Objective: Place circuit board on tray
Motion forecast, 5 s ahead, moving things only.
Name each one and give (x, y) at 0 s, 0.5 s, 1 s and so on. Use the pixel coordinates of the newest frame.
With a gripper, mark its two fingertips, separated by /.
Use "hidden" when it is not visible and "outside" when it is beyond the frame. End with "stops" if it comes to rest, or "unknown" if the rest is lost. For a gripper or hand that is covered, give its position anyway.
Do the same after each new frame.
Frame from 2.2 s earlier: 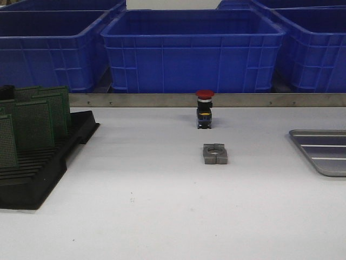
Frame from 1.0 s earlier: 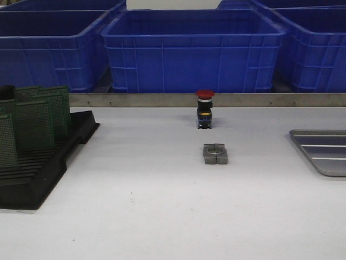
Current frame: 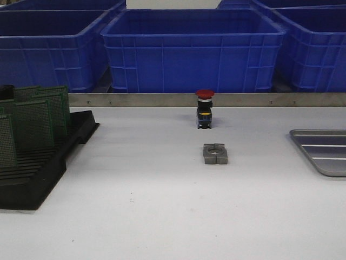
green circuit board: (2, 141) (2, 141) (1, 143) (13, 123) (59, 96) (144, 82) (190, 87) stops
robot's left gripper: outside outside (7, 134)/outside outside (68, 82)/(68, 82) (158, 74)/(158, 74) (197, 81)/(197, 81) stops
robot's right gripper: outside outside outside outside outside outside outside outside outside (206, 89)/(224, 80) (167, 114)/(176, 109)

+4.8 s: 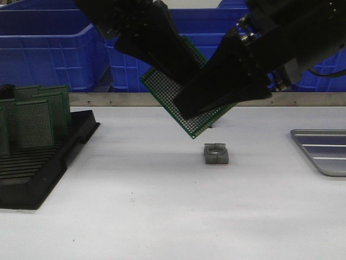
green circuit board: (190, 87) (190, 89) (227, 87) (331, 94) (330, 137) (327, 151) (325, 153) stops
green circuit board: (34, 125) (34, 125) (34, 125) (34, 125) (34, 125) (34, 125) (34, 125) (32, 125) (29, 126) (42, 112) (77, 76)
robot's left gripper: (197, 81)/(197, 81) (196, 81)/(196, 83) (176, 70)/(173, 77) (161, 67)/(159, 73) (161, 67)/(159, 73) (130, 77)/(126, 89) (52, 75)/(47, 95) (56, 111)/(49, 130) (55, 128)/(53, 133) (50, 114)/(50, 114) (102, 69)/(102, 69)
robot's right gripper: (163, 110)/(180, 101) (170, 113)/(171, 113) (189, 110)/(189, 110) (318, 102)/(319, 102) (328, 135)/(335, 138) (325, 123)/outside (325, 121)/outside (324, 121)/outside (323, 121)/outside (320, 122)/outside (264, 117)/(280, 110)

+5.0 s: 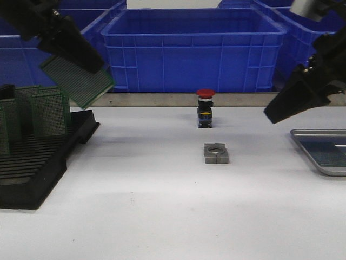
green circuit board: (77, 76) (138, 69) (158, 67) (158, 65) (181, 63) (275, 95) (313, 124) (328, 145) (328, 148) stops
robot's left gripper: (102, 69)/(102, 69) (174, 52)/(174, 52) (185, 53)/(186, 53) (188, 48)/(190, 47) (166, 13)/outside (149, 6)/outside (149, 6)/outside (150, 4)/outside outside outside outside
robot's right gripper: (264, 117)/(280, 110) (174, 111)/(192, 103) (156, 86)/(171, 83) (160, 86)/(161, 86) (181, 84)/(181, 84) (273, 107)/(274, 107) (336, 129)/(337, 129) (338, 134)/outside outside outside outside

